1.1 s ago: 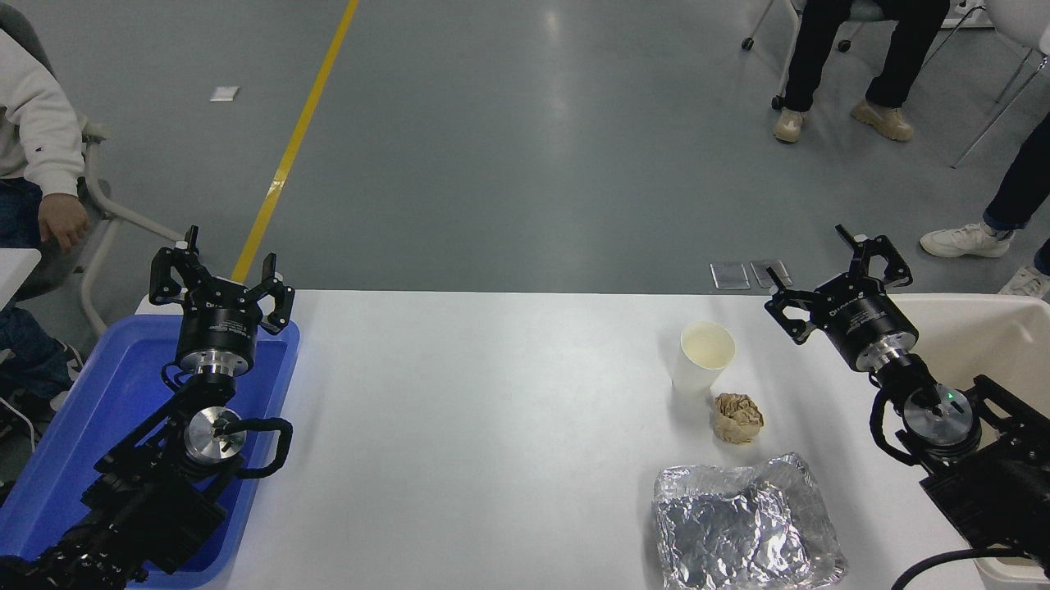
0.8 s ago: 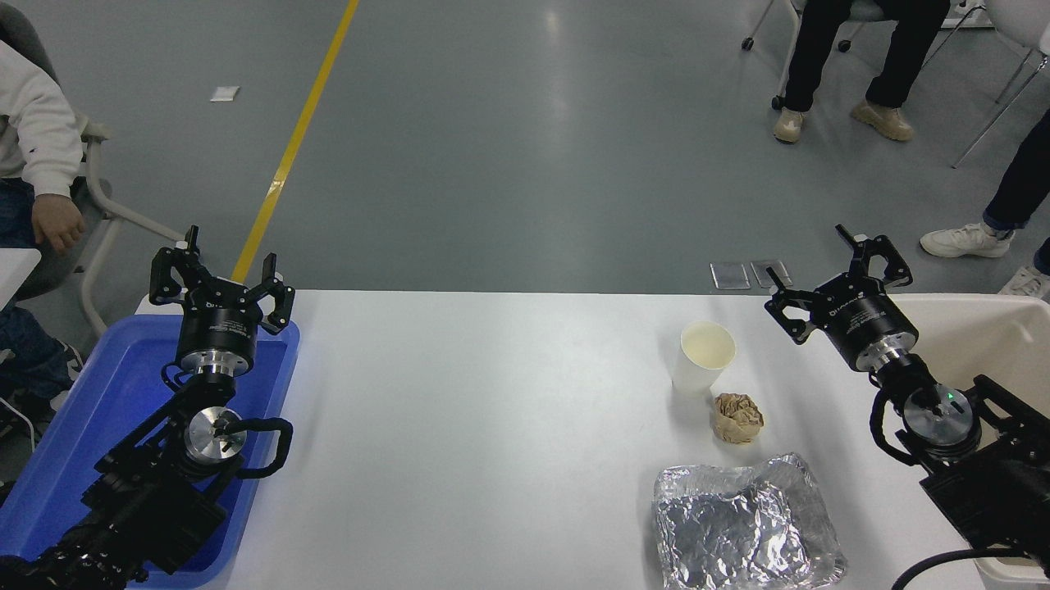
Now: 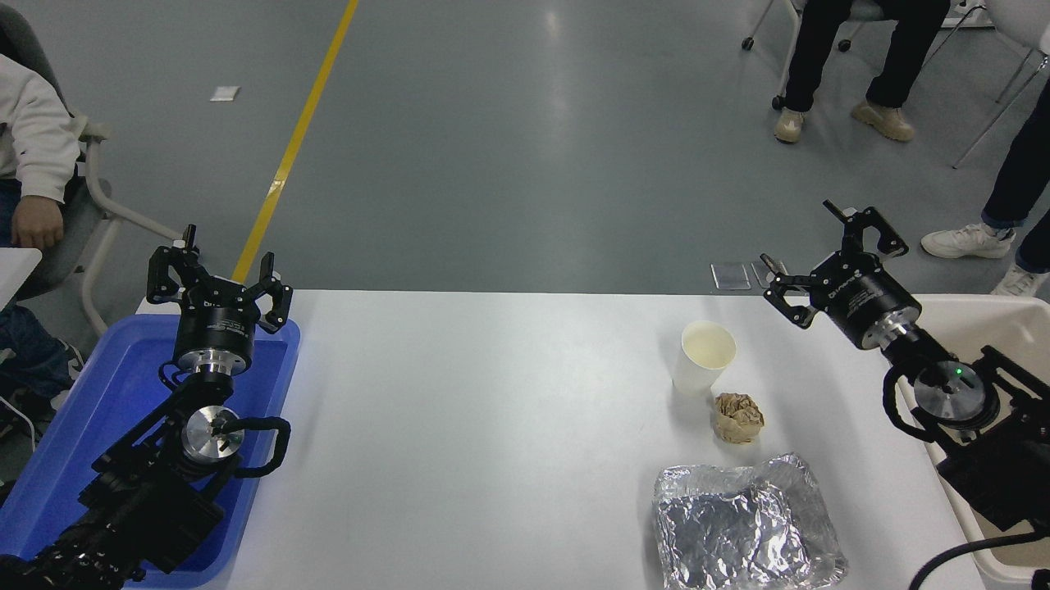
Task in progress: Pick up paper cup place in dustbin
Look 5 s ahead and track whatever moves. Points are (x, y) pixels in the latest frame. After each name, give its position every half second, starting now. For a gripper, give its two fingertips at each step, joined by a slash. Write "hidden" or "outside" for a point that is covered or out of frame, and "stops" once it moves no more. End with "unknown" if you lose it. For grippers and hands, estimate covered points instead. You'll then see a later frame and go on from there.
robot's right gripper: (822, 203)/(766, 253) (866, 127)/(828, 199) (808, 156)/(836, 219) (755, 295)/(830, 310) (774, 320)/(865, 320) (777, 309)/(873, 305) (769, 339)/(859, 327) (767, 289)/(844, 274) (721, 299)/(786, 288) (705, 333)/(766, 329) (718, 353)/(741, 353)

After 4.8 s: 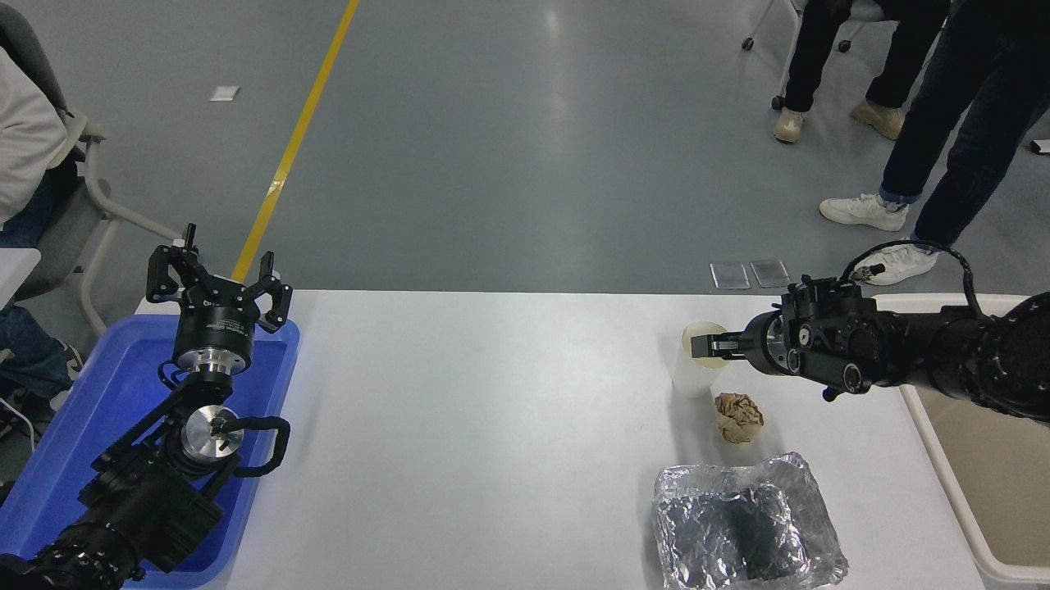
white paper cup: (702, 359) (702, 359) (712, 325) (759, 272) (827, 250) (984, 271) hidden (1030, 397) (1024, 400) hidden hidden
robot's right gripper: (712, 349)/(751, 348) (729, 348)/(729, 348) (733, 320)/(733, 320) (798, 259)/(798, 259) (850, 228)/(850, 228) outside outside outside (1043, 395)/outside (1007, 388)/outside (911, 317)/(982, 340)

